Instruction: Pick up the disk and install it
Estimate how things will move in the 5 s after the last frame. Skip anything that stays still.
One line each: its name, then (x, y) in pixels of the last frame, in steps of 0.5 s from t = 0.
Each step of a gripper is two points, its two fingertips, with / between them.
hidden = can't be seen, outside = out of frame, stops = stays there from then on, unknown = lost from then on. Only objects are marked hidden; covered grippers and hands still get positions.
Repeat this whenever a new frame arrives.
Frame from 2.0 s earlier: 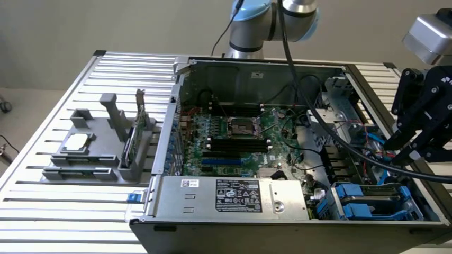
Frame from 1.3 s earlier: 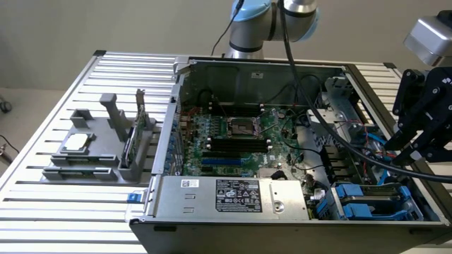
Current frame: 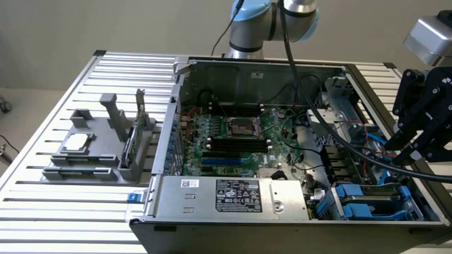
gripper: (391, 153)/(399, 166) (391, 153)/(399, 166) (392, 152)/(399, 166) (393, 152)/(398, 165) (393, 152)/(397, 165) (394, 152)/(396, 165) (394, 152)/(395, 164) (395, 153)/(394, 164) (395, 154)/(393, 165) stops

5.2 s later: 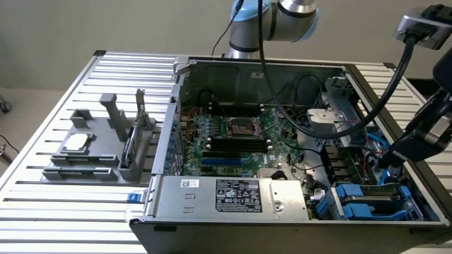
gripper: (395, 156)/(390, 165) (395, 157)/(389, 165) (396, 158)/(388, 165) (396, 159)/(387, 165) (396, 160)/(386, 165) (396, 161)/(385, 165) (397, 162)/(384, 165) (398, 163)/(384, 165) stops

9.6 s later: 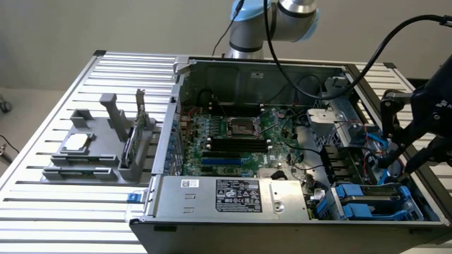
gripper: (406, 170)/(390, 162) (406, 171)/(390, 162) (407, 171)/(391, 162) (408, 172)/(392, 162) (412, 172)/(396, 162) (414, 174)/(399, 164) (412, 178)/(397, 168) (409, 181)/(395, 171) (409, 184)/(395, 174) (408, 186)/(394, 176) (406, 187)/(392, 176)

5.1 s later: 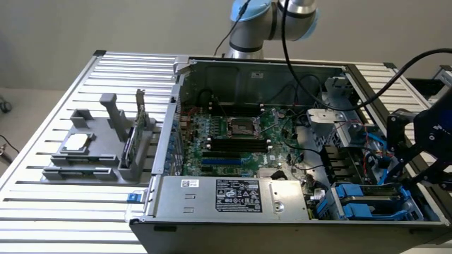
gripper: (405, 187)/(392, 176) (406, 186)/(393, 176) (403, 185)/(390, 174) (402, 183)/(390, 173) (404, 185)/(391, 174) (404, 187)/(392, 176) (403, 186)/(391, 175) (401, 187)/(390, 176) (401, 187)/(389, 176) (401, 187)/(389, 176) (396, 183)/(393, 179)

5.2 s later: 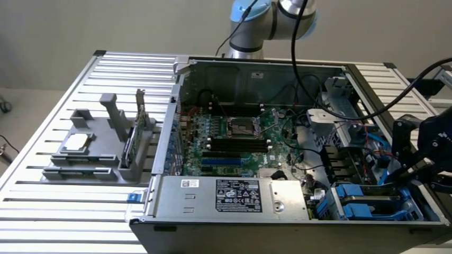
gripper: (396, 183)/(392, 179) (395, 183)/(392, 179) (395, 182)/(392, 179) (397, 180)/(394, 176) (395, 179)/(391, 175) (392, 179)/(388, 175) (391, 178)/(387, 174) (390, 177)/(386, 173) (388, 176)/(384, 172) (385, 176)/(382, 172) (384, 177)/(380, 173)

